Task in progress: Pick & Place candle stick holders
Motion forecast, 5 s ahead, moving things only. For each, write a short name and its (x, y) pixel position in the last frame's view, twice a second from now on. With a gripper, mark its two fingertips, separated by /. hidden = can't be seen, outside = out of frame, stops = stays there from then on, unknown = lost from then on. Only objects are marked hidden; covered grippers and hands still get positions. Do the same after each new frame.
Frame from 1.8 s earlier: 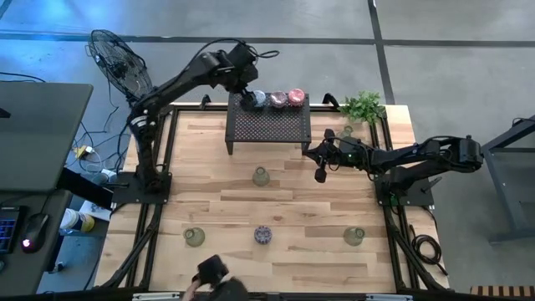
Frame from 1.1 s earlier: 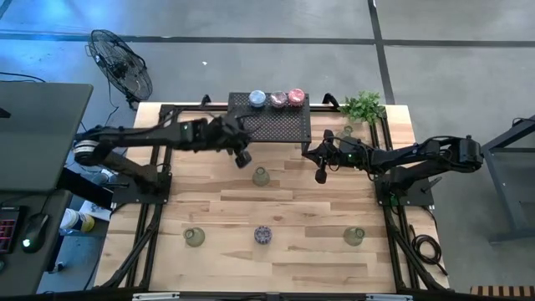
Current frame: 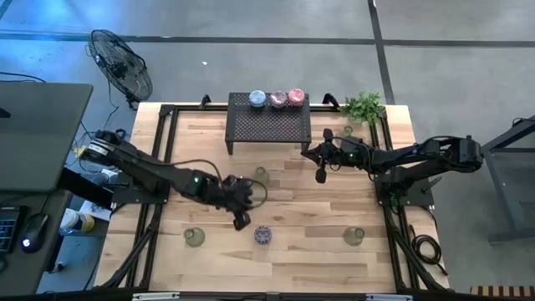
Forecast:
dark patterned candle tin: (262, 235) (262, 235) hidden hidden hidden hidden hidden hidden hidden (237, 102) (237, 101)
robot's left gripper: (253, 203)/(254, 208) (259, 222)/(264, 237) (258, 224)/(266, 245) (259, 217)/(270, 237) (259, 218)/(268, 234) (259, 219)/(267, 235) (254, 223)/(259, 239) (244, 196)/(247, 213) (226, 110)/(234, 124) (233, 95)/(240, 105) (236, 95)/(244, 105)

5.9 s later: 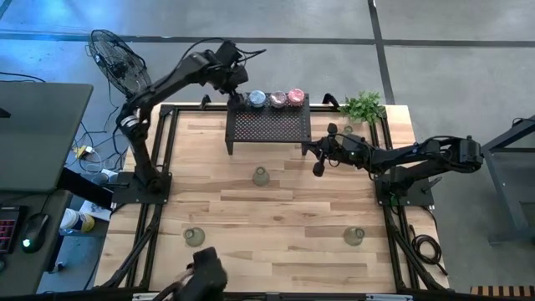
green glass candlestick holder: (261, 176) (261, 176) (261, 176) (261, 176) (261, 176) (261, 176) (261, 176) (261, 177) (261, 177) (262, 177) (280, 154)
robot's left gripper: (238, 88)/(243, 102) (236, 108)/(236, 109) (243, 150)/(243, 150) (241, 164)/(241, 164) stops
robot's right gripper: (303, 144)/(303, 144) (306, 138)/(306, 138) (298, 145)/(298, 145) (296, 161)/(296, 161) (296, 170)/(296, 170) (279, 175)/(279, 174) (265, 176)/(270, 163) (258, 177)/(262, 162) (256, 179)/(260, 166) (256, 181)/(258, 172) (279, 151)/(282, 142)

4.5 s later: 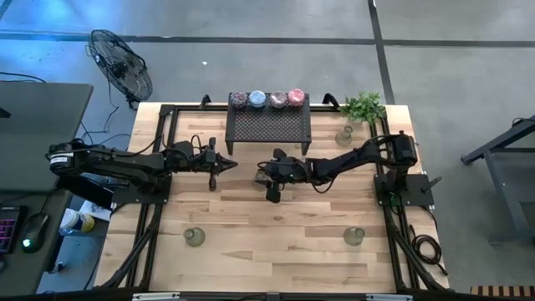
green glass candlestick holder: (262, 177) (280, 154) (295, 124) (297, 117) stops
robot's right gripper: (256, 181)/(258, 172) (279, 151)/(282, 142) (293, 114)/(298, 107) (293, 109)/(298, 102) (293, 109)/(298, 102) (294, 110)/(300, 102) (293, 108)/(300, 100) (295, 99)/(302, 91) (310, 145)/(310, 143) (340, 205)/(340, 204) (359, 227)/(366, 217)

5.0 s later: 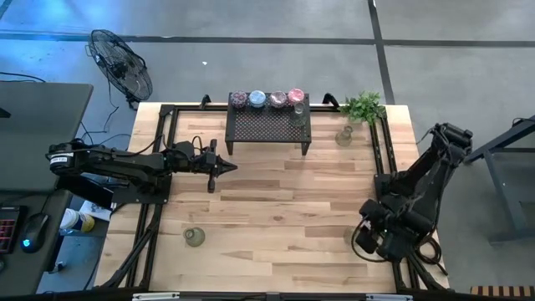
green glass candlestick holder: (354, 236) (354, 236) hidden (318, 217) hidden hidden (268, 185) stops
robot's left gripper: (237, 167)/(237, 167) (237, 167)/(237, 167) (237, 167)/(237, 167) (237, 167)/(237, 167) (238, 168)/(238, 168) (242, 169)/(242, 169) (242, 169)/(242, 169) (242, 169)/(242, 169) (246, 171)/(246, 172) (253, 173)/(254, 182) (265, 172)/(269, 187)
robot's right gripper: (359, 227)/(366, 217) (357, 234)/(366, 220) (358, 233)/(363, 222) (325, 227)/(327, 219) (292, 193)/(293, 184) (266, 187)/(266, 177) (262, 186)/(261, 171) (280, 183)/(279, 179) (311, 161)/(311, 161) (323, 148)/(323, 148) (322, 150)/(323, 149)

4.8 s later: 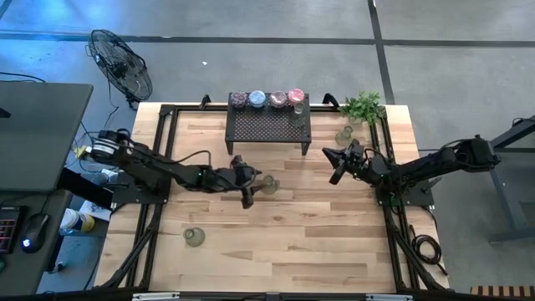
green glass candlestick holder: (268, 185) (268, 185) (268, 185) (268, 185) (268, 185) (269, 184) (271, 171) (274, 128) (278, 118) stops
robot's left gripper: (262, 173)/(266, 186) (266, 171)/(271, 186) (270, 172)/(273, 184) (270, 174)/(273, 184) (271, 172)/(274, 185) (273, 175)/(275, 184) (272, 164)/(274, 173) (279, 112)/(282, 121) (278, 103)/(282, 111) stops

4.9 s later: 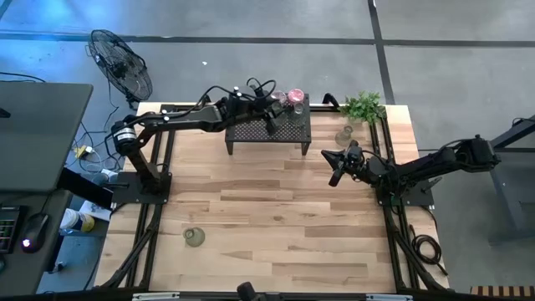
robot's left gripper: (279, 99)/(284, 107) (279, 100)/(284, 108) (279, 100)/(283, 108) (280, 101)/(285, 109) (281, 101)/(286, 109) (280, 99)/(287, 109) (276, 92)/(282, 104) (254, 157)/(254, 159) (217, 198)/(217, 198) (194, 214)/(196, 219) (183, 219)/(192, 236)

